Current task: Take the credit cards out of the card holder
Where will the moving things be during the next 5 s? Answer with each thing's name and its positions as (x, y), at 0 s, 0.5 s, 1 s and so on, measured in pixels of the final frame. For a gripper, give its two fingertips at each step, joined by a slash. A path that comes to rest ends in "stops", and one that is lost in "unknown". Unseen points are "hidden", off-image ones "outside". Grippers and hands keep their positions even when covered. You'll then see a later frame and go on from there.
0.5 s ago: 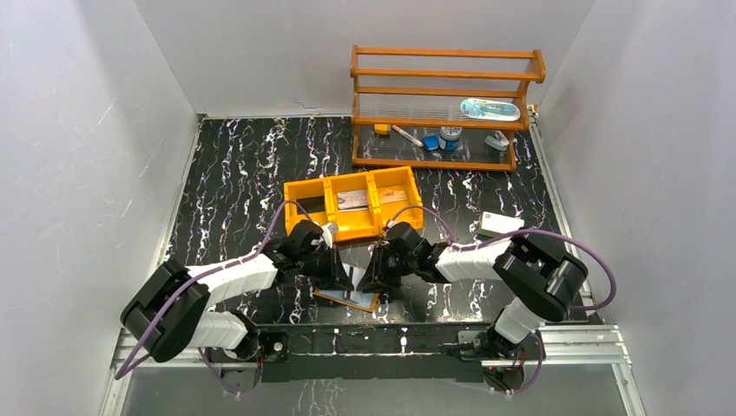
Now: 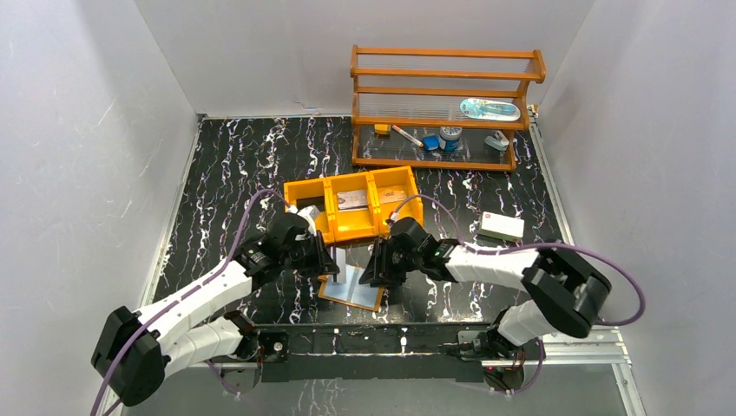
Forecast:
grey card with black stripe: (338, 264) (346, 260) (354, 255) (359, 252) (363, 247) (369, 233) (358, 222) (347, 211) hidden hidden hidden
robot's left gripper: (338, 269)/(339, 269) (343, 256)/(344, 256) (357, 254)/(357, 254) (356, 259)/(358, 257) (330, 261)/(351, 253) (275, 249)/(308, 240) (257, 244)/(289, 231) (257, 242)/(289, 228) (251, 241)/(283, 226) stops
robot's right gripper: (360, 281)/(370, 284) (366, 256)/(380, 262) (358, 249)/(364, 253) (362, 251)/(362, 251) (368, 253)/(368, 253) (375, 225)/(375, 225) (358, 193)/(358, 193) (352, 200)/(352, 200) (353, 196)/(353, 196) (354, 199)/(354, 197) (355, 207)/(356, 197)

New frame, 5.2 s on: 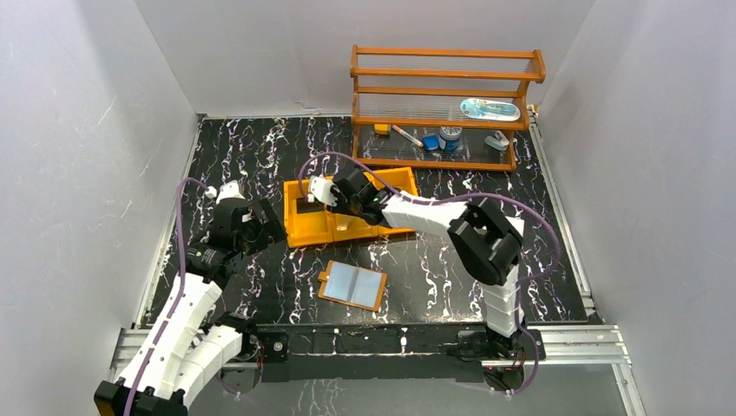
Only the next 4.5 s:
robot's left gripper: (250, 240)/(282, 226) (299, 257)/(320, 248) (319, 286)/(342, 280) (321, 292)/(342, 288) (325, 294)/(339, 293) (332, 292)/(340, 291) (336, 290)/(339, 290) (329, 292)/(337, 291) (300, 275)/(332, 269) (264, 239)/(302, 229)
robot's right gripper: (351, 203)/(354, 191) (353, 234)/(364, 232) (366, 275)/(376, 278) (366, 287)/(378, 290) (365, 288)/(373, 290) (364, 289)/(370, 291) (355, 285)/(362, 287) (354, 281)/(366, 283) (368, 259)/(391, 258) (400, 216)/(434, 218)

